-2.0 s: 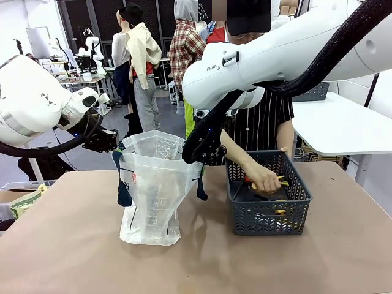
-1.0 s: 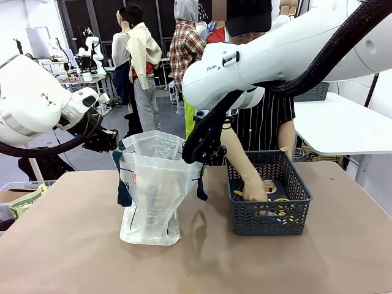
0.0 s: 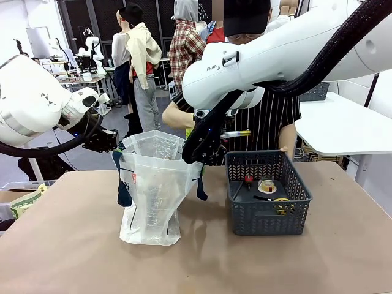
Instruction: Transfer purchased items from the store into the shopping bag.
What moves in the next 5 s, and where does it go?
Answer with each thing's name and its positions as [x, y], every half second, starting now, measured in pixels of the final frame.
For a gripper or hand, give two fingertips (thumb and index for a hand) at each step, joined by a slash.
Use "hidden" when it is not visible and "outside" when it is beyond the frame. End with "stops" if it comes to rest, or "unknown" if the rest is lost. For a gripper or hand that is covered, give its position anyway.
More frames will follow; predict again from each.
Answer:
yellow-handled pliers: hidden [164, 111] [146, 149] [159, 214] stops
white and yellow tube: [234, 134] [182, 112] [149, 156] [159, 224] stops
red stubby screwdriver: [248, 181] [248, 181] [248, 181] [248, 181] [248, 181] [248, 181] [247, 179] hidden hidden hidden [153, 167]
clear tape roll: [267, 186] [267, 186] [267, 186] [267, 186] [267, 186] [267, 186] [267, 186] [267, 186] [259, 173] [220, 136] [164, 163]
hand on the left: [222, 132]/[217, 140] [172, 110]/[168, 121] [151, 149]/[137, 154] [162, 135]/[151, 140] [235, 124]/[238, 127] [248, 181]/[253, 188] [251, 183]/[259, 184] [264, 186]/[276, 185] [252, 174]/[265, 178] [220, 133]/[218, 144] [170, 149]/[160, 155]

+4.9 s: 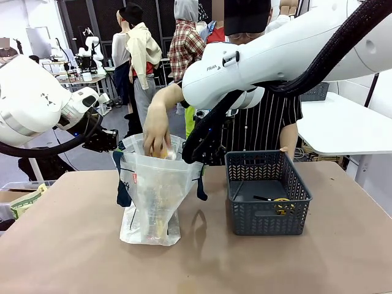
translucent shopping bag: [157, 187] [157, 187] [157, 187] [157, 187] [157, 187] [157, 187] [157, 187] [157, 187] [157, 187] [155, 188] [148, 188]
red stubby screwdriver: [153, 151] [153, 235] [153, 235] [153, 235] [153, 235] [153, 235] [153, 235] [153, 235] [153, 235] [153, 235] hidden
clear tape roll: [165, 153] [157, 203] [157, 203] [157, 203] [157, 203] [157, 203] [157, 203] [157, 203] [157, 203] [157, 204] [153, 207]
yellow tape roll: [282, 206] [282, 206] [282, 206] [282, 206] [276, 191] [266, 167] [246, 144] [184, 123] [162, 164] [152, 209] [148, 209]
black pen with white band: [263, 198] [263, 198] [263, 198] [263, 198] hidden hidden hidden [170, 118] hidden hidden hidden
left gripper: [123, 152]/[121, 154] [123, 152]/[121, 154] [123, 152]/[121, 154] [123, 152]/[121, 154] [123, 152]/[121, 154] [123, 152]/[121, 154] [123, 152]/[121, 154] [123, 152]/[121, 154] [123, 152]/[121, 154] [125, 152]/[122, 155] [132, 151]/[123, 158]
right gripper: [201, 174]/[203, 175] [201, 174]/[203, 175] [201, 174]/[203, 175] [201, 174]/[203, 175] [201, 174]/[203, 175] [201, 174]/[203, 175] [201, 174]/[203, 175] [201, 174]/[203, 175] [201, 174]/[203, 175] [197, 173]/[200, 173] [179, 167]/[182, 167]
hand on the left: [169, 149]/[158, 156] [176, 146]/[166, 152] [236, 145]/[244, 144] [241, 178]/[249, 177] [246, 182]/[254, 181] [250, 166]/[259, 166] [242, 147]/[250, 150] [190, 118]/[179, 130] [175, 113]/[162, 119] [181, 120]/[169, 122] [226, 150]/[216, 167]

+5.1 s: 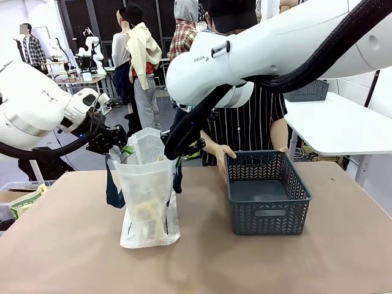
translucent shopping bag: [147, 189] [146, 192] [144, 195] [144, 197] stops
dark gray plastic basket: [268, 193] [278, 171] [289, 149] [297, 127] [301, 110] [314, 109] [336, 112] [348, 117] [351, 118] stops
clear tape roll: [152, 208] [149, 210] [147, 212] [145, 214] stops
yellow tape roll: [147, 209] [145, 211] [143, 213] [141, 214] stops
left gripper: [133, 151]/[124, 159] [138, 147]/[126, 160] [142, 143]/[128, 160] [147, 140]/[131, 160] [152, 139]/[137, 160] [157, 138]/[143, 161] [160, 142]/[145, 165] [160, 146]/[147, 164] [157, 155]/[152, 160] stops
right gripper: [176, 165]/[178, 166] [166, 165]/[168, 166] [156, 164]/[158, 165] [147, 164]/[150, 165] [146, 166]/[148, 166] [142, 168]/[145, 169] [142, 168]/[145, 169] [142, 168]/[145, 169] [141, 168]/[145, 169] [138, 166]/[151, 167] [150, 151]/[175, 154]
hand on the left: [235, 156]/[226, 176] [244, 141]/[241, 156] [252, 125]/[256, 136] [261, 110]/[271, 117] [272, 101]/[290, 105] [289, 100]/[309, 104] [316, 101]/[335, 106] [329, 106]/[347, 112] [335, 113]/[351, 119] [334, 123]/[345, 134] [331, 123]/[344, 139]
hand on the right: [281, 150]/[288, 162] [276, 135]/[284, 145] [272, 120]/[280, 128] [268, 106]/[276, 112] [269, 97]/[277, 102] [280, 96]/[289, 102] [301, 95]/[312, 102] [315, 97]/[323, 106] [316, 103]/[325, 110] [313, 107]/[319, 113] [314, 111]/[320, 115]

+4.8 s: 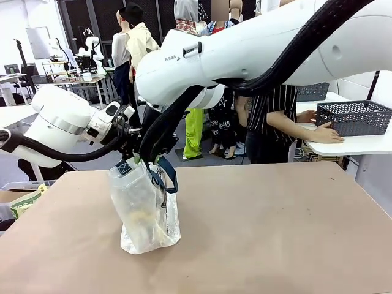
translucent shopping bag: [145, 198] [145, 198] [144, 198] [142, 198] [138, 192] [88, 170] [38, 182] [29, 204] stops
dark gray plastic basket: [307, 91] [307, 91] [307, 91] [307, 91] [307, 91] [307, 91] [313, 92] [325, 94] [333, 104] [332, 108] [332, 108]
yellow-handled pliers: [152, 223] [152, 223] [151, 224] [150, 225] [148, 220] [94, 207] [45, 217] [27, 244] stops
white and yellow tube: [157, 230] [157, 230] [157, 230] [157, 230] [156, 225] [103, 211] [54, 220] [36, 247] stops
clear tape roll: [144, 216] [143, 216] [142, 217] [141, 217] [139, 213] [83, 204] [34, 217] [13, 242] stops
yellow tape roll: [140, 216] [139, 217] [138, 218] [137, 219] [135, 214] [83, 206] [37, 219] [12, 244] stops
left gripper: [156, 157]/[154, 160] [157, 158]/[155, 160] [156, 159]/[153, 161] [154, 160]/[152, 162] [146, 151]/[144, 153] [106, 129]/[103, 132] [48, 134]/[45, 137] [29, 148]/[26, 151] [40, 115]/[21, 124] [137, 103]/[118, 116] [151, 122]/[130, 133]
right gripper: [136, 163]/[157, 164] [170, 134]/[202, 138] [258, 140]/[280, 145] [346, 146]/[358, 153] [339, 134]/[351, 142] stops
hand on the right: [314, 111]/[320, 115] [314, 110]/[320, 115] [311, 107]/[316, 107] [307, 104]/[312, 99] outside outside outside [306, 89]/[307, 103] [312, 97]/[313, 112] [315, 100]/[312, 116] outside

